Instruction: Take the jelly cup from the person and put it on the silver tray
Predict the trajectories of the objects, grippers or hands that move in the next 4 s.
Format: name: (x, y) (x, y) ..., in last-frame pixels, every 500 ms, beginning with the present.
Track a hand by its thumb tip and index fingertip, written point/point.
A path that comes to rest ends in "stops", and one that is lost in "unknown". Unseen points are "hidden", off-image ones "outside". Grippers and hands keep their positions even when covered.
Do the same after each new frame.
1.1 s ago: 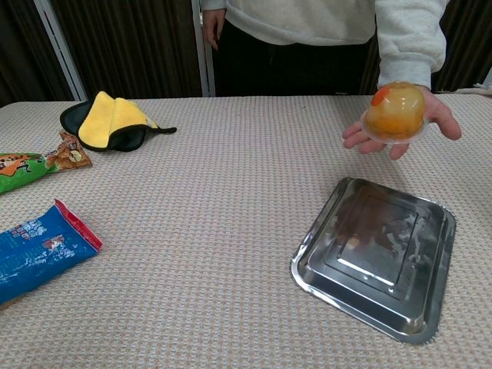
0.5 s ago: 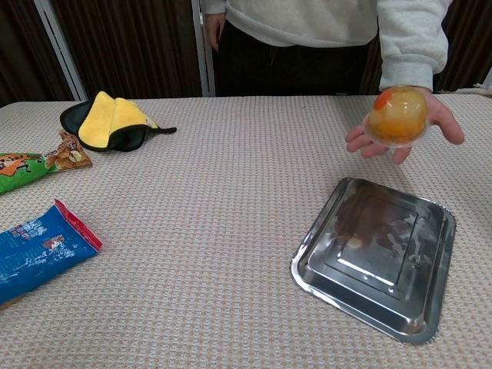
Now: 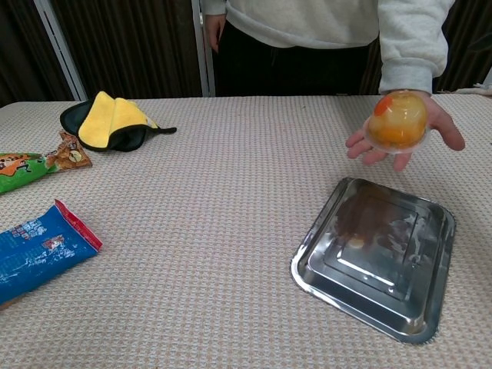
orange fruit jelly cup: (397, 122) (396, 126) (393, 128) (404, 116) (422, 91) hidden (480, 207) (433, 216) (416, 223)
black five-fingered robot hand: outside (390, 136)/(367, 71) (381, 145)/(367, 96) (396, 127)/(386, 91) (415, 102)/(407, 63) outside (483, 221)/(464, 179) (444, 222)/(424, 167) (450, 220)/(423, 143)
human hand on the right: (460, 148)/(398, 169) (458, 154)/(396, 175) (455, 158)/(391, 179) (455, 156)/(393, 178) (455, 151)/(392, 170) (447, 145)/(387, 165) (449, 138)/(390, 159) (451, 135)/(393, 158) (448, 134)/(392, 158)

